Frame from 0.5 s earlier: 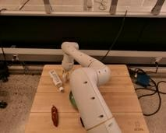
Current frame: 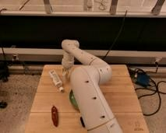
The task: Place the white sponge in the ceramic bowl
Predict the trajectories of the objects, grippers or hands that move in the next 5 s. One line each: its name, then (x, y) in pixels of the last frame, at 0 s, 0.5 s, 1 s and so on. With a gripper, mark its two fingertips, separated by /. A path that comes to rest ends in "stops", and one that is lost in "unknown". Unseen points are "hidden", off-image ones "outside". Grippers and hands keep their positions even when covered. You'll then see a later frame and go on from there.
white sponge: (65, 76) (66, 74) (67, 72) (69, 72) (71, 73) (73, 73) (74, 73) (75, 74) (76, 74) (76, 75) (76, 77)
robot's right gripper: (66, 78)/(64, 78) (67, 76)/(65, 75) (69, 76)/(66, 74) (71, 76)/(68, 74) (73, 76)/(70, 75) (74, 76)/(71, 75) (75, 77)/(72, 75) (76, 77)/(73, 76) (76, 78)/(74, 77) (76, 80)/(74, 78) (77, 80)/(74, 79)

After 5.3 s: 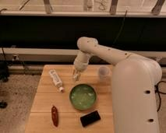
white sponge: (76, 77) (76, 78) (77, 79) (77, 81) (78, 82) (78, 82) (78, 83) (79, 84) (79, 85) stops
robot's right gripper: (77, 81)/(74, 80) (77, 82)/(74, 81) (77, 83)/(75, 82) (78, 84)/(75, 82) (78, 85)/(76, 83) (79, 85)/(76, 84) (79, 86)/(76, 84) (79, 87)/(77, 85) (80, 87)/(77, 85) (82, 89)/(76, 85) (83, 90)/(76, 86)

